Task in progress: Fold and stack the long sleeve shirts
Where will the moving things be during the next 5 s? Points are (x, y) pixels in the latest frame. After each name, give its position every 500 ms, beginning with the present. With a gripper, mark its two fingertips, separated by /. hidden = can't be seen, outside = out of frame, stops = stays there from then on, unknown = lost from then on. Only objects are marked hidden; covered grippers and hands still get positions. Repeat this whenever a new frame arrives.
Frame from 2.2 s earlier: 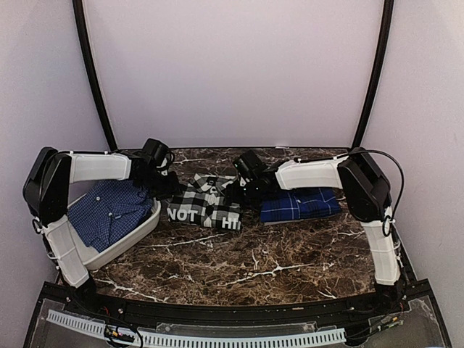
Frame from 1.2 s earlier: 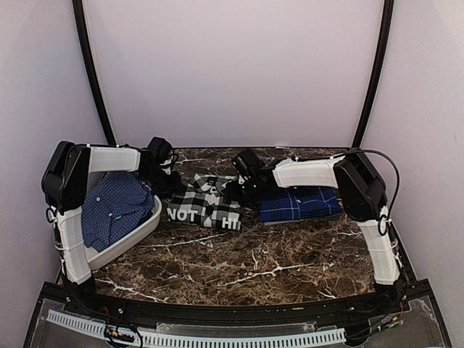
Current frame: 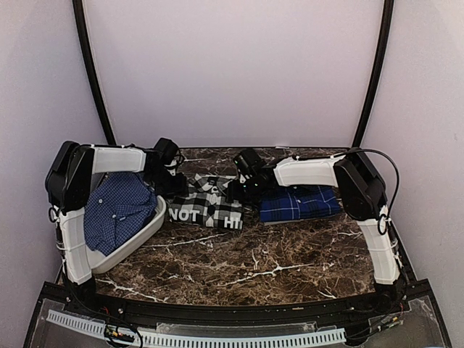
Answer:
black and white plaid shirt with lettering: (207, 202) (207, 202) (207, 202) (207, 202) (213, 196) (219, 189) (235, 179) (281, 178) (299, 187) stops
white plastic basket: (113, 228) (102, 232) stops
blue small-check shirt: (116, 210) (107, 212) (107, 212) stops
robot's left gripper: (173, 198)/(187, 195) (167, 197)/(183, 194) (173, 193)/(188, 191) (177, 200)/(191, 197) (188, 201)/(189, 200) (190, 192)/(191, 191) (214, 172)/(215, 171) (266, 177)/(267, 176) (281, 181)/(282, 180) (270, 190)/(272, 189) (260, 190)/(266, 187)
robot's right gripper: (227, 200)/(243, 203) (226, 200)/(242, 203) (226, 201)/(242, 203) (226, 201)/(242, 203) (234, 203)/(234, 203) (230, 189)/(231, 189) (246, 167)/(247, 167) (296, 168)/(297, 168) (317, 177)/(317, 177) (320, 175)/(332, 176) (313, 184)/(325, 185)

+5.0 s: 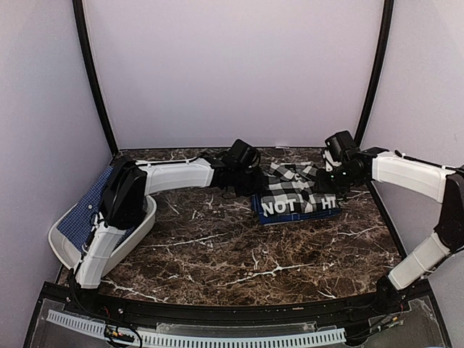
black and white plaid shirt with lettering: (299, 191) (297, 191) (296, 191) (291, 189) (282, 180) (271, 167) (260, 155) (256, 149) stops
folded blue plaid shirt: (297, 196) (297, 196) (296, 197) (292, 196) (284, 189) (273, 177) (262, 165) (257, 159) stops
robot's left gripper: (259, 189)/(266, 186) (251, 188)/(258, 185) (239, 180)/(248, 176) (214, 172)/(224, 167) (201, 163)/(210, 158) (197, 166)/(206, 161) (194, 166)/(204, 161) (194, 165)/(203, 160) (192, 160)/(202, 156) (187, 156)/(205, 151) (179, 154)/(201, 149)
robot's right gripper: (314, 188)/(325, 188) (316, 200)/(332, 202) (305, 221)/(328, 222) (299, 231)/(324, 229) (287, 209)/(310, 207) (267, 189)/(289, 190) (256, 177)/(278, 179) (253, 173)/(275, 176) (258, 172)/(281, 176) (273, 158)/(298, 163) (304, 143)/(328, 149)

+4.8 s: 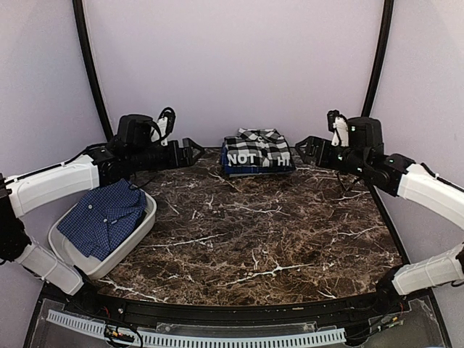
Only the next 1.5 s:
robot's left gripper: (182, 155)/(204, 151) (172, 156)/(195, 152) (168, 159)/(191, 154) (168, 157)/(191, 153)
robot's right gripper: (296, 147)/(320, 152) (310, 141)/(335, 148) (311, 136)/(336, 144) (311, 136)/(336, 144)

